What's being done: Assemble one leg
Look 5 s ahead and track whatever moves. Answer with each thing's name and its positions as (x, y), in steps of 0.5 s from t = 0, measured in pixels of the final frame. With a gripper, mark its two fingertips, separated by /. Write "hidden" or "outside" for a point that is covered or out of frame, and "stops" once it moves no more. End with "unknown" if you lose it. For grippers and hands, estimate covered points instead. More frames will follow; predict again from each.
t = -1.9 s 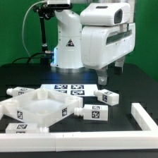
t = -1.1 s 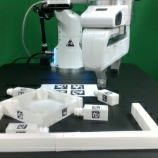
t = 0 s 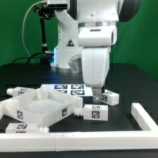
white table leg with tags: (92, 112) (92, 112) (93, 112) (93, 112) (93, 112) (93, 112) (90, 92) (90, 82) (87, 82) (80, 84) (73, 86)
gripper: (97, 103)/(100, 95) (97, 117)/(100, 107) (97, 115)/(100, 106) (101, 107)/(105, 98) (98, 118)/(102, 107) (97, 116)/(100, 110) (95, 96)/(98, 93) (92, 84)/(97, 82) (81, 79)/(89, 77) (78, 79)/(85, 78) (72, 84)/(80, 83)

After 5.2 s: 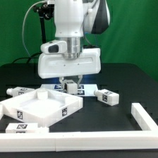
white table leg with tags: (71, 87) (71, 91) (71, 91) (71, 91) (71, 91) (71, 91) (71, 91) (71, 91) (71, 91) hidden hidden
white square tabletop: (41, 107) (41, 107) (41, 107) (41, 107) (41, 107) (41, 107) (41, 106) (39, 103) (47, 96) (61, 96) (74, 96)
white table leg with tags: (21, 92) (21, 92) (21, 92) (21, 92) (21, 92) (21, 92) (19, 92) (11, 88) stops
gripper: (66, 90)/(74, 89) (67, 93)/(75, 92) (60, 90)/(79, 87) (57, 83)/(76, 80) (54, 92)/(72, 87) (54, 100)/(72, 94) (57, 101)/(68, 98) (62, 99)/(64, 99) (71, 87)/(72, 86) (74, 85)/(75, 85) (97, 87)/(98, 87)

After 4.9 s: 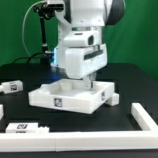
white square tabletop: (72, 96) (80, 99) (89, 103) (101, 108) (107, 116) (107, 117) (109, 119) stops
gripper: (92, 88)/(93, 87) (97, 88)/(97, 88) (102, 96)/(102, 95) (103, 99)/(103, 98) (105, 105)/(104, 105) (106, 106)/(105, 106) (106, 109)/(106, 108) (107, 111)/(104, 107) (106, 109)/(102, 102) (111, 95)/(113, 91) (120, 92)/(126, 87)

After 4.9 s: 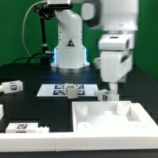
white table leg with tags: (107, 97) (107, 97) (107, 97) (107, 97) (107, 97) (107, 97) (107, 97) (107, 97) (107, 97) (108, 89) (110, 80)
gripper: (114, 95)/(118, 90) (128, 90)/(136, 85) (121, 83)/(132, 80) (115, 85)/(127, 82) (110, 88)/(125, 87) (110, 89)/(124, 87) (107, 94)/(122, 92) (105, 96)/(119, 95) (109, 95)/(115, 95) (108, 84)/(115, 83) (102, 65)/(110, 64)

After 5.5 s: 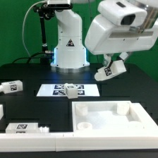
white table leg with tags: (111, 71) (115, 78) (116, 83) (115, 85) (119, 86) (124, 87) (132, 94) (137, 99) (139, 103) (140, 104) (138, 108)
gripper: (110, 66)/(119, 65) (117, 72)/(126, 71) (109, 73)/(118, 73) (104, 76)/(114, 77) (114, 77)/(124, 77) (116, 78)/(125, 77) (123, 87)/(133, 86) (128, 91)/(138, 89) (132, 95)/(142, 93) (132, 95)/(141, 93) (129, 100)/(139, 98)

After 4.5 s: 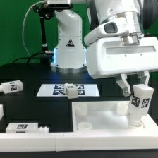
white table leg with tags: (140, 104) (138, 108) (135, 110) (133, 110) (133, 110) (133, 110) (134, 110) (136, 110) (136, 111) (137, 111) (138, 111)
gripper: (132, 95)/(141, 93) (129, 100)/(139, 98) (126, 102)/(136, 100) (120, 103)/(141, 99) (122, 99)/(146, 93) (122, 104)/(146, 95) (125, 107)/(142, 100) (128, 105)/(142, 103) (131, 104)/(143, 105) (127, 104)/(155, 104) (130, 104)/outside

